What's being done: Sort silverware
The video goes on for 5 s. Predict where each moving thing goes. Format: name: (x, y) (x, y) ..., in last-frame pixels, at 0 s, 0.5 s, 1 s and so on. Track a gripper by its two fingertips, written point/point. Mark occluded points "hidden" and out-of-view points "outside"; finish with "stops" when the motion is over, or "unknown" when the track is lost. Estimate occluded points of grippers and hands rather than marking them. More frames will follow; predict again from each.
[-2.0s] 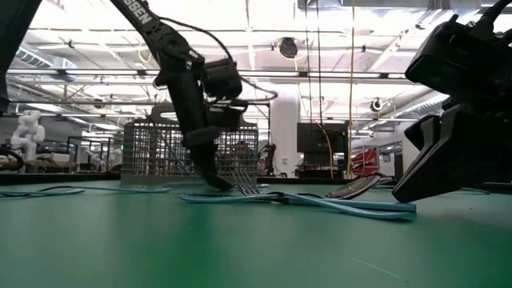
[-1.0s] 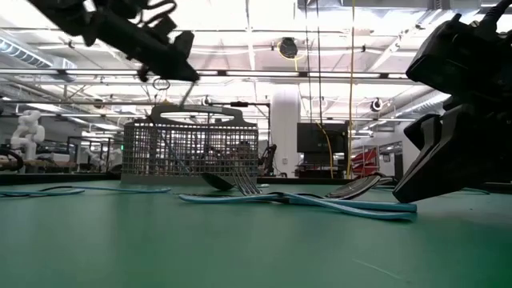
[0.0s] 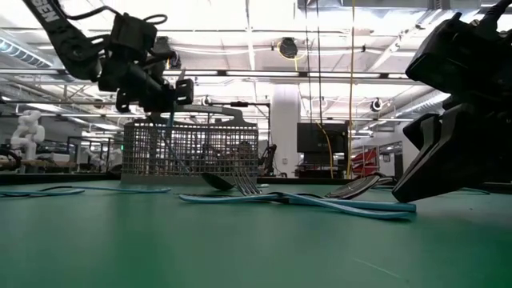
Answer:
blue-handled utensil: (175, 103) (174, 145) stops
robot's left gripper: (175, 109)/(177, 108) (174, 111)/(180, 110) (182, 87)/(187, 85) (202, 62)/(206, 60) (233, 78)/(236, 76) (302, 99)/(304, 97) (319, 90)/(321, 90) (340, 127)/(340, 132) (360, 149)/(361, 155) (328, 144)/(327, 145) (346, 122)/(345, 120)
robot's right gripper: (400, 199)/(400, 199) (400, 199)/(400, 199) (398, 198)/(398, 198) (359, 86)/(359, 86) (397, 54)/(397, 54) (419, 97)/(416, 99) (434, 113)/(430, 115) (461, 122)/(455, 127) (475, 120)/(468, 126) (439, 131)/(448, 132) (418, 151)/(428, 151)

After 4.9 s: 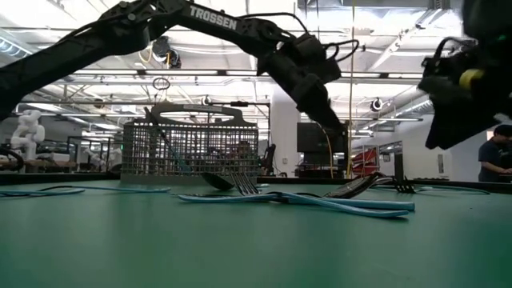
blue-handled spoon: (430, 186) (430, 186) (430, 186) (440, 187) stops
robot's left gripper: (343, 127)/(342, 125) (336, 91)/(335, 88) (325, 79)/(323, 74) (323, 82)/(320, 77) (313, 88)/(310, 83) (315, 107)/(311, 105) (387, 137)/(379, 147) (390, 140)/(390, 147) (425, 142)/(430, 147) (380, 146)/(392, 140) (388, 161)/(397, 161)
robot's right gripper: (428, 148)/(440, 149) (388, 154)/(388, 154) (377, 184)/(377, 184) (384, 190)/(384, 190) (393, 168)/(393, 168) (420, 159)/(420, 159) outside outside outside outside outside

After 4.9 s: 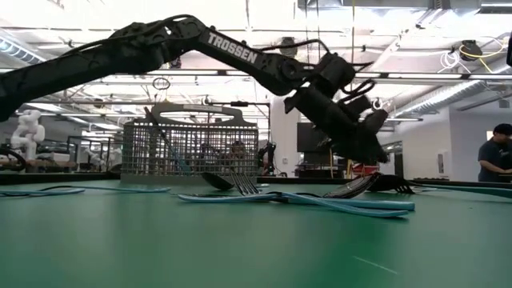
blue-handled knife: (390, 188) (390, 188) (390, 188) (390, 188) (390, 188) (390, 188) (390, 188) (373, 158) (344, 109) (325, 78) (321, 74)
robot's left gripper: (380, 161)/(391, 159) (370, 162)/(374, 169) (352, 152)/(353, 158) (280, 70)/(282, 68) (240, 77)/(241, 72) (236, 66)/(237, 61) (236, 65)/(237, 61) (241, 59)/(241, 52) (260, 63)/(259, 51) (277, 64)/(281, 49) (287, 60)/(292, 45)
robot's right gripper: outside outside (449, 137)/(449, 137) (394, 143)/(400, 144) (386, 177)/(400, 175) (382, 197)/(394, 195) (390, 197)/(391, 197) (378, 180)/(378, 180) (332, 111)/(332, 111) (301, 65)/(301, 65) (298, 58)/(298, 59)

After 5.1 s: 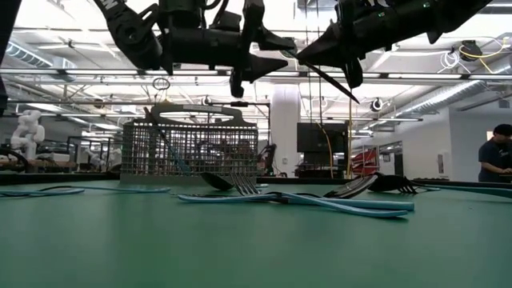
blue-handled knife: (320, 73) (314, 72) (312, 73) (300, 71) (277, 64) (201, 17) (175, 49) (167, 102) (163, 136) (159, 154) (154, 171)
robot's left gripper: (288, 59)/(294, 44) (298, 57)/(304, 42) (298, 55)/(302, 46) (298, 48)/(298, 47) (291, 39)/(292, 39) (223, 5)/(223, 6) (174, 53)/(173, 53) (162, 88)/(161, 88) (168, 115)/(167, 116) (170, 120)/(163, 122) (172, 115)/(161, 118)
robot's right gripper: (297, 58)/(297, 58) (292, 55)/(292, 55) (294, 56)/(294, 57) (293, 52)/(294, 54) (309, 39)/(313, 49) (317, 50)/(322, 61) (317, 50)/(321, 61) (317, 50)/(321, 61) (318, 52)/(322, 63) (320, 58)/(324, 69) (320, 58)/(324, 69)

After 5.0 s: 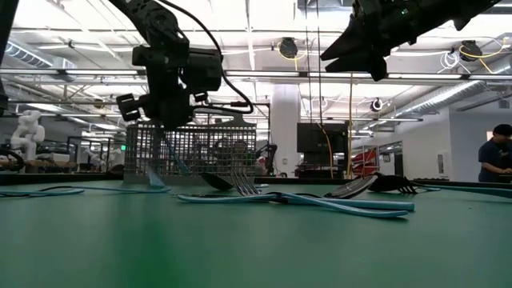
blue-handled knife: (154, 171) (150, 185) (150, 185) (150, 185) (150, 185) (158, 185) (176, 186) (186, 186) stops
robot's left gripper: (172, 115)/(161, 118) (174, 90)/(166, 96) (155, 65)/(150, 65) (103, 80)/(94, 78) (109, 66)/(102, 62) (110, 66)/(103, 62) (107, 108)/(99, 107) (129, 118)/(123, 118) (117, 116)/(118, 114) (121, 151)/(123, 150) (117, 176)/(118, 176)
robot's right gripper: (320, 58)/(324, 69) (317, 51)/(321, 62) (263, 65)/(268, 77) (170, 131)/(182, 136) (142, 178)/(157, 178) (171, 200)/(173, 199) (186, 186)/(186, 186) (195, 188)/(195, 188) (197, 188)/(197, 188) (196, 188)/(196, 188) (194, 168)/(194, 168)

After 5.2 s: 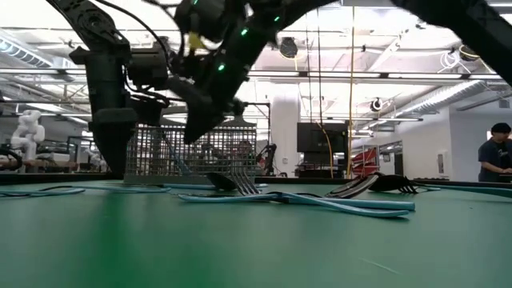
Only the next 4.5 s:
blue-handled spoon: (236, 184) (236, 184) (245, 184) (258, 184) (264, 184) stops
robot's left gripper: (119, 175)/(121, 175) (127, 174)/(128, 173) (141, 163)/(143, 162) (140, 163)/(142, 162) (139, 164)/(140, 162) (138, 164)/(139, 163) (137, 164)/(138, 163) (136, 164)/(137, 163) (161, 156)/(158, 155) (158, 173)/(155, 175)
robot's right gripper: (188, 141)/(188, 141) (217, 156)/(217, 156) (232, 186)/(232, 186) (229, 174)/(229, 174) (213, 173)/(213, 173) (209, 179)/(209, 179) (212, 172)/(212, 172) (216, 183)/(216, 183) (227, 194)/(227, 194) (234, 205)/(234, 205)

